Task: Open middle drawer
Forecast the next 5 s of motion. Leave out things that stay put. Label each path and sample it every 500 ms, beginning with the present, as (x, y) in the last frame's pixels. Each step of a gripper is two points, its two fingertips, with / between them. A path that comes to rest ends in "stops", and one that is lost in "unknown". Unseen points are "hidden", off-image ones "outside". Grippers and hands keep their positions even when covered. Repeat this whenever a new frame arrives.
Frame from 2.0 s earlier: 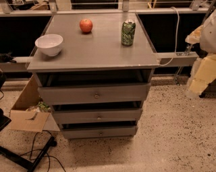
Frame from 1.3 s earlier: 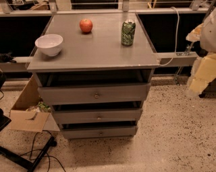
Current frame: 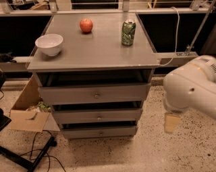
gray wooden drawer: (98, 114) (98, 114) (98, 114) (98, 114) (98, 114) (98, 114) (98, 114) (98, 114) (98, 115) (98, 117) (98, 119)
robot gripper: (169, 132)/(167, 94) (165, 138)/(164, 103) (159, 139)/(158, 107) (148, 140)/(147, 112) (139, 138)/(138, 113) (133, 135)/(133, 112) (129, 132)/(129, 110) (128, 129)/(128, 111) (130, 127)/(130, 117) (131, 127)/(131, 120) (132, 127)/(132, 122)

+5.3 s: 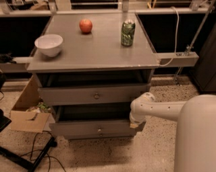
gray wooden drawer: (98, 120) (98, 121) (98, 122) (98, 123) (98, 124) (98, 125) (98, 126) stops
robot gripper: (132, 127)/(132, 124) (133, 128)/(133, 126) (133, 130)/(133, 127) (134, 132)/(134, 129) (135, 134)/(135, 131) (136, 136)/(136, 133) (136, 138)/(136, 135) (137, 139)/(137, 135) (137, 139)/(137, 136) (137, 139)/(137, 136) (136, 146)/(136, 131)

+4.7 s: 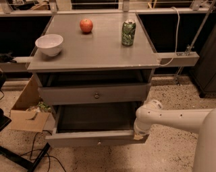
gray wooden drawer: (98, 126) (98, 126) (98, 125) (98, 125) (98, 125) (98, 125) (98, 125) (98, 129) stops
robot gripper: (137, 139)/(137, 136) (136, 147)/(136, 130) (136, 150)/(136, 125) (132, 152)/(132, 126) (123, 156)/(122, 128) (124, 156)/(122, 129) (127, 156)/(126, 131) (128, 151)/(128, 141) (129, 149)/(129, 145) stops

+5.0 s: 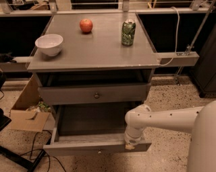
robot gripper: (129, 149)/(129, 145) (129, 149)/(129, 145) (129, 149)/(129, 145) (129, 149)/(129, 145) (129, 149)/(129, 145) (129, 149)/(129, 145) (129, 150)/(129, 145) (127, 156)/(128, 138) (126, 157)/(127, 135) (125, 158)/(126, 132) (128, 163)/(129, 141)

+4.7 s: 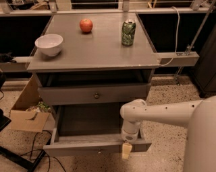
robot gripper: (125, 159)/(126, 131) (130, 165)/(131, 146) (135, 171)/(135, 161) (136, 171)/(137, 162) (130, 171)/(130, 148) (130, 169)/(129, 139) (133, 165)/(131, 136) (134, 165)/(132, 139) (133, 162)/(133, 149) (133, 156)/(133, 153) (133, 154)/(133, 151)

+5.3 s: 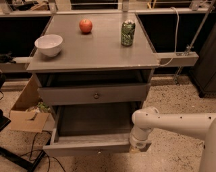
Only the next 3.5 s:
robot gripper: (133, 153)/(133, 150) (133, 151)/(132, 149) (133, 150)/(132, 147) (132, 148)/(132, 146) (132, 148)/(132, 145) (132, 148)/(132, 145) (132, 148)/(132, 145) (133, 157)/(132, 136)

